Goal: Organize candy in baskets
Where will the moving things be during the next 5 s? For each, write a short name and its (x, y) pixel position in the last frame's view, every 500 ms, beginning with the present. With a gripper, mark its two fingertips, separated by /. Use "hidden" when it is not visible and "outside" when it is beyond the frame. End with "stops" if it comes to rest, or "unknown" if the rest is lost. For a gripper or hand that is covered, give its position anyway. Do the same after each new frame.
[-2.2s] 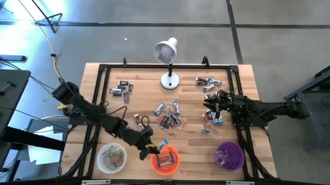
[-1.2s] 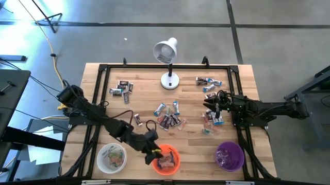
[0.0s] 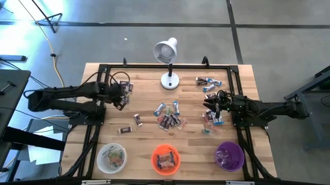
blue and white candy bar: hidden hidden (116, 91) hidden (116, 91) (116, 91) (116, 91) (116, 91) (119, 89) (122, 86) (132, 91)
robot's left gripper: (115, 98)/(120, 101) (118, 93)/(124, 93) (112, 85)/(119, 86) (115, 92)/(121, 96) (121, 88)/(125, 93) (113, 83)/(117, 88) (112, 88)/(116, 93) (112, 89)/(114, 93) (114, 90)/(114, 90) (117, 89)/(117, 89) (129, 93)/(129, 93)

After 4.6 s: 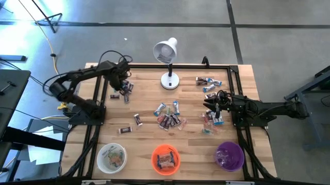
blue and white candy bar: (123, 85) (135, 93) (153, 114) (163, 141) (165, 150) (165, 150) (166, 155) (165, 159) stops
robot's left gripper: (119, 89)/(119, 89) (135, 95)/(135, 95) (155, 117)/(155, 117) (163, 143)/(163, 143) (164, 153)/(164, 153) (164, 150)/(164, 150) (166, 151)/(166, 151) (165, 151)/(166, 154) (152, 131)/(154, 135) (139, 117)/(141, 120) (141, 116)/(145, 119)

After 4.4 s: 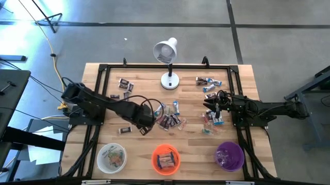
robot's right gripper: (203, 104)/(204, 101) (203, 104)/(204, 101) (203, 104)/(204, 101) (203, 104)/(204, 101) (203, 104)/(204, 101) (203, 104)/(204, 101) (203, 104)/(204, 101) (203, 104)/(204, 100) (204, 97)/(206, 96) (205, 96)/(205, 95) (205, 94)/(206, 94)

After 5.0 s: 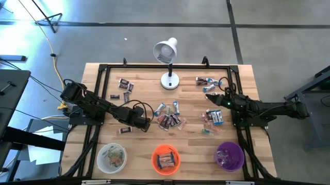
brown chocolate bar: hidden hidden (167, 117) (179, 107) (181, 101) (180, 99) stops
robot's left gripper: (139, 121)/(140, 122) (140, 121)/(141, 122) (165, 120)/(166, 121) (181, 109)/(182, 110) (182, 102)/(184, 103) (183, 102)/(184, 103) (183, 100)/(184, 101) stops
robot's right gripper: (205, 94)/(206, 94) (205, 95)/(205, 95) (206, 98)/(205, 98) (199, 101)/(198, 100) (186, 101)/(186, 99) (181, 97)/(181, 94) stops

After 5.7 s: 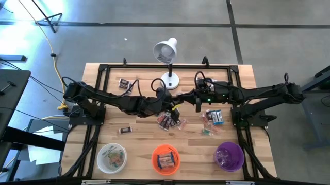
brown chocolate bar: (180, 98) (181, 99) (186, 101) (210, 125) (223, 144) (224, 152) (225, 159) stops
robot's left gripper: (182, 98)/(183, 99) (183, 101)/(184, 103) (174, 102)/(177, 108) (169, 111)/(171, 117) (167, 117)/(170, 122) (158, 114)/(161, 119) (129, 91)/(133, 97) (121, 94)/(126, 96) (126, 96)/(131, 97) (122, 100)/(127, 101) (129, 101)/(130, 101)
robot's right gripper: (180, 97)/(180, 97) (180, 97)/(180, 97) (181, 98)/(181, 98) (208, 122)/(208, 122) (230, 152)/(230, 151) (225, 146)/(226, 144) (207, 124)/(209, 122) (195, 108)/(197, 108) (194, 104)/(196, 104) (194, 103)/(195, 102) (194, 100)/(195, 100)

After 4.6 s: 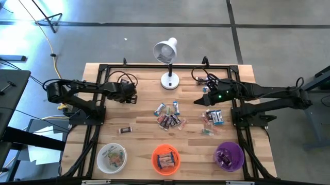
brown chocolate bar: hidden hidden (150, 86) (157, 85) (160, 86) (160, 86) (160, 85) (161, 87) (161, 90) stops
robot's left gripper: (122, 101)/(126, 101) (133, 101)/(134, 101) (151, 87)/(151, 87) (158, 89)/(158, 89) (161, 90)/(161, 90) (161, 90)/(161, 90) (161, 89)/(161, 90) (162, 88)/(163, 88) (164, 89)/(164, 89) (163, 89)/(164, 89) (160, 90)/(161, 93)
robot's right gripper: (194, 102)/(196, 102) (193, 100)/(195, 99) (172, 91)/(173, 90) (163, 87)/(164, 86) (159, 87)/(161, 85) (162, 88)/(164, 86) (161, 84)/(163, 82) stops

